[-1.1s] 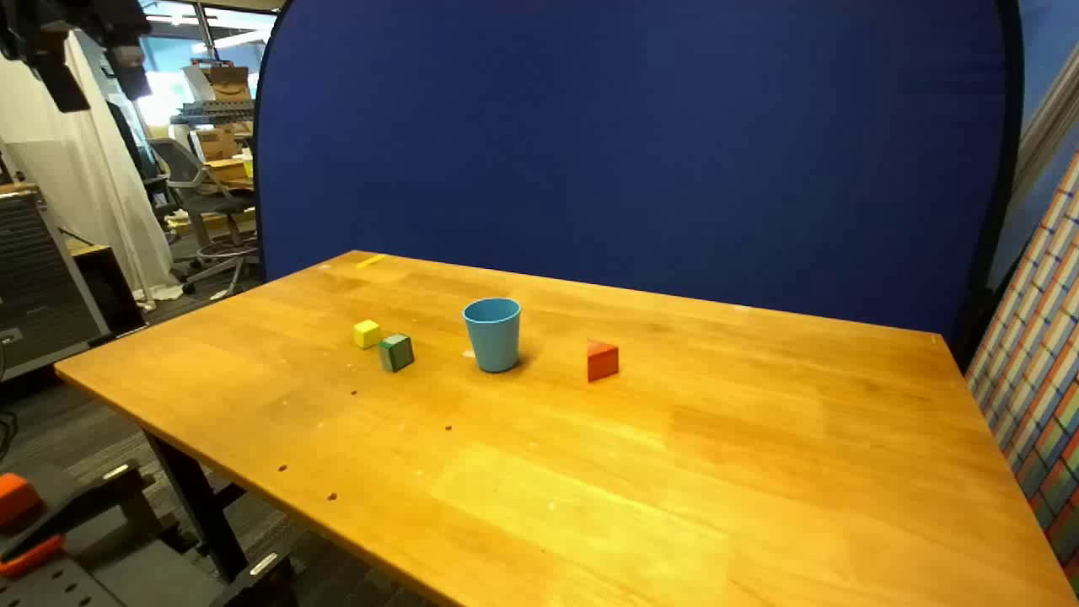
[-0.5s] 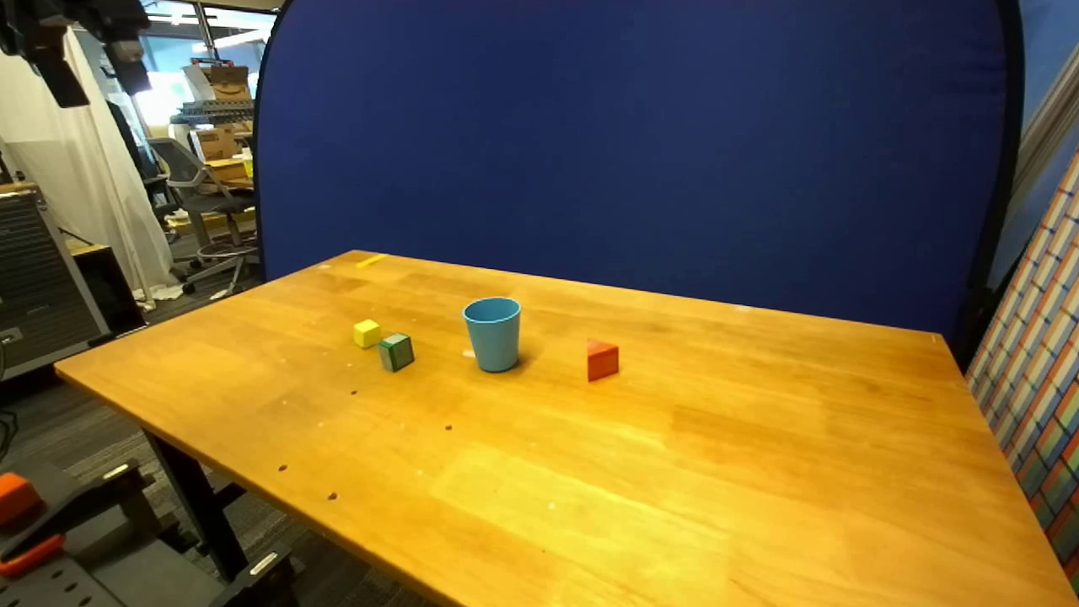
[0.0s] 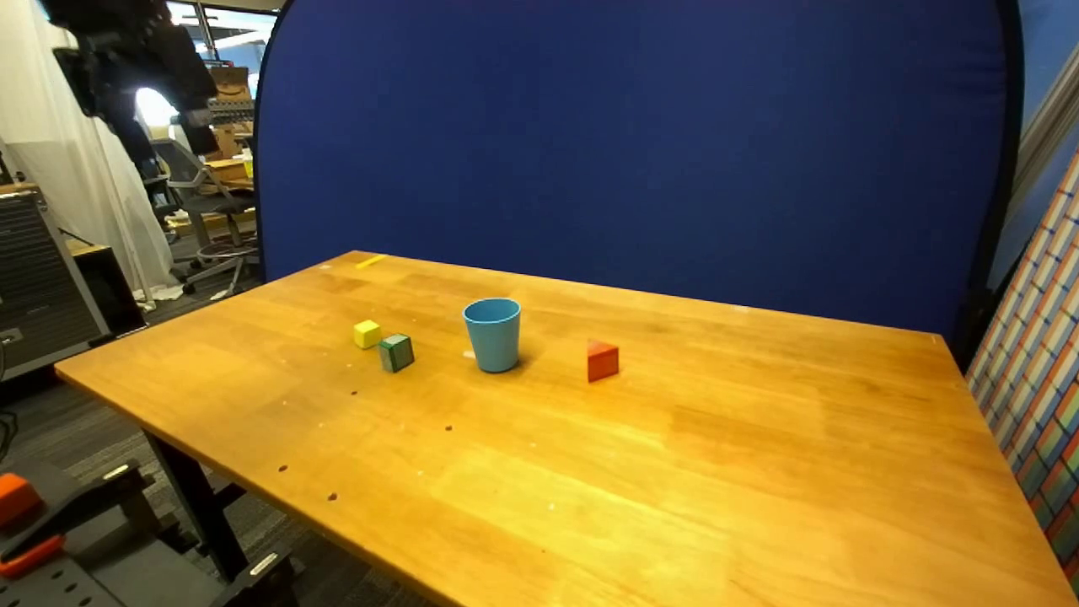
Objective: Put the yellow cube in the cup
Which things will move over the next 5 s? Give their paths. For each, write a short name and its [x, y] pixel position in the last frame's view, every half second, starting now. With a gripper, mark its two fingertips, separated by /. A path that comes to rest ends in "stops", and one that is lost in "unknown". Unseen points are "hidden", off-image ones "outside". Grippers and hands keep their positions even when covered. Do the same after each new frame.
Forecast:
yellow cube: [366, 334] [366, 334] [366, 334] [366, 334] [366, 334] [365, 335] [368, 334] [389, 314] [429, 275] [460, 273] [481, 313]
gripper: [208, 151]/[149, 158] [309, 264]/[254, 260] [361, 308]/[310, 302] [392, 324]/[343, 320] [396, 332]/[347, 329] [382, 343]/[335, 341] [382, 341]/[356, 341] [412, 331]/[394, 331] [461, 268]/[445, 272] [478, 259]/[463, 264] [495, 267]/[470, 273]

